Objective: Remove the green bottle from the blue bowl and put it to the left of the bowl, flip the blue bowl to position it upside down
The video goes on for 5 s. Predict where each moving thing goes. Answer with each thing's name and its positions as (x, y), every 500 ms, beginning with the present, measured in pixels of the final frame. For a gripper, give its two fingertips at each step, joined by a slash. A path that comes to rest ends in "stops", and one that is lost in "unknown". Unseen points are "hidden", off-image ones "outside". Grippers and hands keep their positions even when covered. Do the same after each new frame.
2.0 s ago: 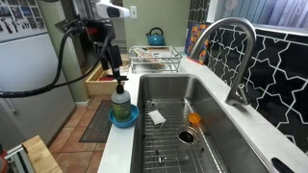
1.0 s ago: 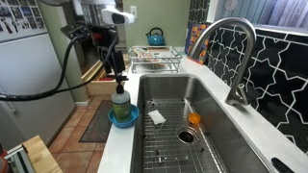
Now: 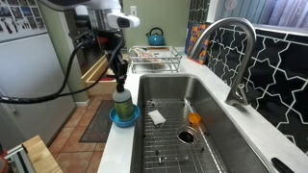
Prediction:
green soap bottle: (123, 103) (121, 93) (119, 83) (119, 75) (126, 78) (128, 79) (128, 79) (128, 79) (128, 79) hidden (128, 79)
gripper: (122, 84)/(121, 83) (118, 75)/(116, 74) (113, 53)/(111, 53) (121, 60)/(118, 60) (127, 65)/(125, 64) (129, 57)/(121, 53) (121, 62)/(102, 54) (122, 78)/(99, 69) (125, 89)/(103, 80) (136, 113)/(114, 105) (146, 126)/(124, 117)

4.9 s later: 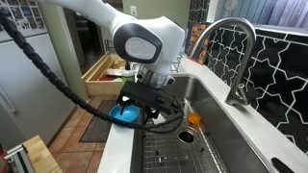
blue bowl: (125, 115) (125, 115) (128, 114) (117, 111) (112, 100) (115, 98) (118, 98) (121, 100) (122, 105) (122, 109) (123, 109)
gripper: (144, 123)/(122, 115) (144, 129)/(128, 122) (139, 124)/(134, 122) (132, 115)/(129, 114) (126, 98)/(124, 99) (125, 96)/(122, 96) (128, 91)/(126, 93) (130, 88)/(129, 90) (127, 91)/(127, 94) (126, 97)/(125, 100) (127, 96)/(123, 106)

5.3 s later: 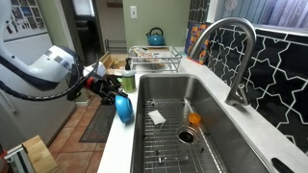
gripper: (127, 95)/(125, 103) (127, 95)/(127, 97) (127, 94)/(127, 96) (126, 92)/(125, 94) (125, 90)/(124, 97) (124, 89)/(120, 105) (125, 92)/(118, 108) (125, 95)/(114, 109) (120, 95)/(105, 103) (111, 76)/(93, 79) (111, 56)/(97, 57)

